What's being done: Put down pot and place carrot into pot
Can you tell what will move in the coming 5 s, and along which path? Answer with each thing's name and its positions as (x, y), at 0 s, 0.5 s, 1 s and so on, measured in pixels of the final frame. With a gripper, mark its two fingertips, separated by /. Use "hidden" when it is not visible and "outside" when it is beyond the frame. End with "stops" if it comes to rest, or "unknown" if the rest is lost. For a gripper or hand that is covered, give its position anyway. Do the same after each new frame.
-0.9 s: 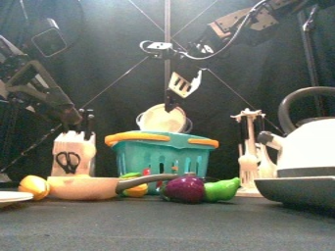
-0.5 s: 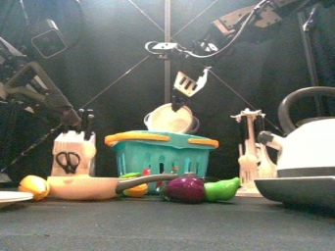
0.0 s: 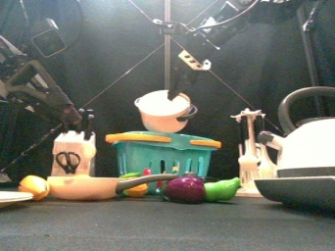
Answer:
cream pot with dark handles: (165, 111) (161, 95) (154, 61) (158, 85) (124, 138) (105, 172) (109, 177) stops
left gripper: (80, 121)/(73, 123) (76, 113)/(70, 115) (76, 115)/(70, 117) (76, 115)/(70, 117) (76, 115)/(70, 117) (76, 115)/(69, 118) (75, 116)/(69, 118) (74, 118)/(67, 120) (73, 119)/(67, 121) (63, 133)/(57, 135) (42, 143)/(36, 144)
right gripper: (170, 100)/(175, 100) (165, 85)/(170, 85) (170, 58)/(175, 60) (162, 81)/(168, 84) (134, 120)/(142, 123) (130, 137)/(139, 143) (154, 135)/(164, 144) (157, 149)/(173, 152) (179, 152)/(188, 154) (142, 146)/(155, 148) (92, 145)/(108, 149)

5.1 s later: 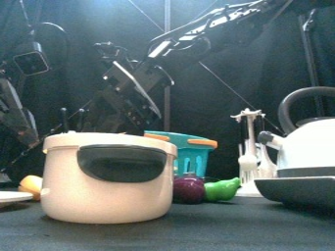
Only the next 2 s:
right gripper: (81, 145)/(98, 149) (72, 162)/(90, 167) (69, 171)/(89, 175) (75, 182)/(91, 184) (79, 183)/(87, 185)

